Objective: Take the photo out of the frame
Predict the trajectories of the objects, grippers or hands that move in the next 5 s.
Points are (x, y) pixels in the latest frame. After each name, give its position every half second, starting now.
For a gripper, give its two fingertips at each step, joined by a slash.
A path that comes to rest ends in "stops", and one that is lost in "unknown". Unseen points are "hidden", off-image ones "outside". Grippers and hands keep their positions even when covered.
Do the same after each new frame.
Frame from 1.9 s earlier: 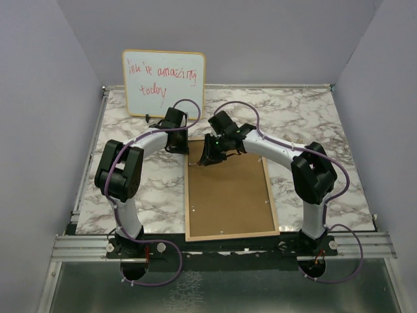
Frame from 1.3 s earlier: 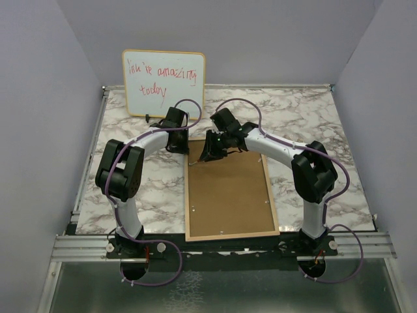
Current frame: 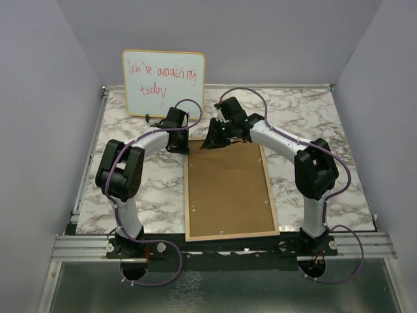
red and blue screwdriver: (203, 148) (202, 151) (201, 155) (201, 155) (201, 156) (202, 159) (202, 161) (202, 164) (207, 168) (213, 169) (214, 169)
robot's left gripper: (185, 153)/(188, 153) (185, 153)/(188, 153) (185, 153)/(188, 153) (185, 153)/(188, 153) (185, 153)/(188, 153) (185, 153)/(188, 153) (185, 153)/(188, 153) (185, 153)/(188, 153) (168, 143)/(184, 142) (197, 147)/(205, 155) (207, 162)/(207, 165)
robot's right gripper: (204, 148)/(206, 149) (203, 154)/(205, 154) (202, 156)/(204, 156) (202, 157)/(204, 156) (202, 158)/(204, 157) (203, 162)/(205, 161) (203, 166)/(205, 166) (204, 176)/(207, 175) (213, 174)/(216, 173) (215, 176)/(216, 175) (216, 176)/(217, 175)

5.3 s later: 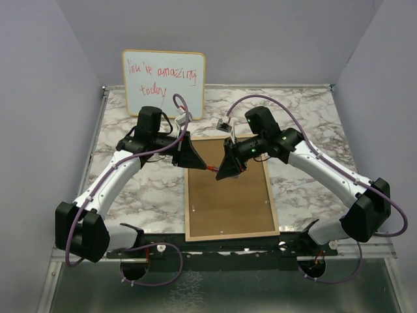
red and blue screwdriver: (214, 169) (212, 167) (217, 155) (218, 153) (219, 152) (219, 152) (219, 151) (218, 149) (221, 152) (222, 156) (224, 155)
robot's left gripper: (207, 166)/(207, 166) (207, 165)/(207, 165) (211, 154)/(211, 154) (213, 151)/(213, 151) (214, 150)/(214, 150) (214, 150)/(214, 150) (214, 150)/(214, 150) (212, 145)/(214, 150) (182, 142)/(197, 137) (180, 155)/(191, 154) (187, 153)/(190, 153)
robot's right gripper: (216, 177)/(217, 175) (214, 175)/(219, 168) (218, 162)/(221, 158) (221, 156)/(220, 153) (224, 154)/(224, 152) (224, 154)/(223, 152) (223, 153)/(222, 151) (223, 151)/(223, 150) (225, 153)/(227, 153) (223, 156)/(225, 156) (225, 157)/(227, 157)

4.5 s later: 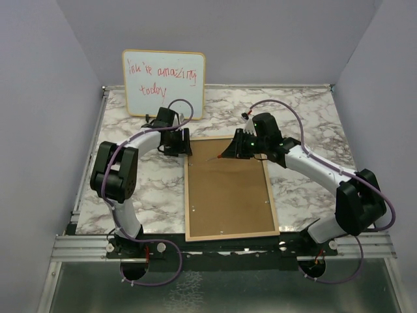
red and blue screwdriver: (222, 156) (224, 155) (224, 155) (220, 151) (217, 148) stops
robot's left gripper: (179, 155)/(192, 154) (187, 153)/(189, 153) (200, 149)/(203, 150) stops
robot's right gripper: (223, 156)/(225, 156) (224, 157)/(226, 157) (226, 154)/(228, 154) (222, 151)/(224, 151) (219, 148)/(221, 149) (218, 145)/(219, 146) (217, 146)/(219, 147) (217, 147)/(218, 148) (215, 147)/(217, 148) stops

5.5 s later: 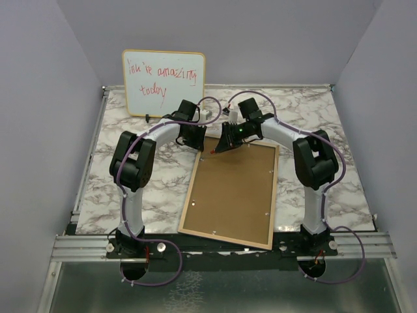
red and blue screwdriver: (215, 151) (215, 150) (216, 148) (216, 150) (215, 153) (215, 156) (216, 157) (214, 160) (211, 167) (207, 172) (205, 176)
robot's left gripper: (200, 149)/(203, 150) (200, 149)/(203, 150) (200, 149)/(203, 150) (200, 149)/(203, 150) (200, 149)/(203, 150) (200, 149)/(203, 150) (200, 149)/(203, 150) (198, 151)/(201, 152) (192, 156)/(195, 156) stops
robot's right gripper: (215, 152)/(217, 152) (215, 151)/(217, 151) (217, 148)/(219, 148) (217, 152)/(219, 152) (215, 153)/(217, 153) (217, 160)/(218, 160) (217, 162)/(219, 162) (220, 169)/(222, 169) (209, 175)/(212, 175) (206, 179)/(208, 179) (204, 183)/(207, 183)

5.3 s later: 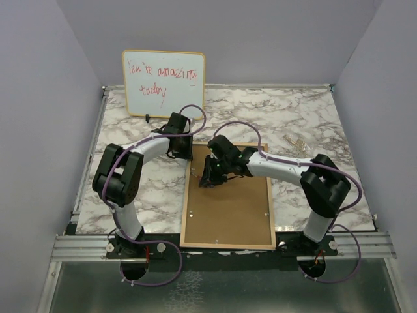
robot's right gripper: (201, 186)/(203, 186) (201, 185)/(203, 185) (200, 182)/(203, 182) (201, 183)/(204, 184) (200, 184)/(203, 184) (200, 179)/(203, 179) (202, 169)/(204, 169) (201, 175)/(203, 175) stops

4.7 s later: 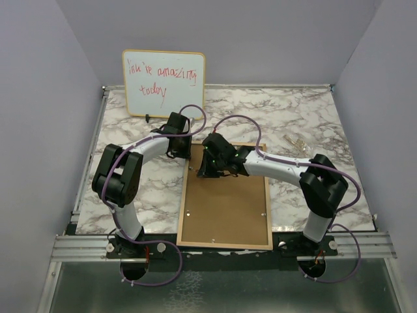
red and blue screwdriver: (201, 173) (200, 172) (199, 170) (199, 169) (200, 173) (198, 178) (197, 180) (197, 180) (195, 181) (194, 179) (195, 174)
robot's right gripper: (200, 175)/(203, 176) (199, 175)/(202, 175) (198, 172)/(200, 172) (198, 168)/(201, 168) (200, 176)/(202, 176) (198, 179)/(201, 180) (195, 182)/(198, 182) (196, 180)/(199, 181) (194, 181)/(197, 181) (193, 180)/(196, 180) (194, 176)/(197, 176)

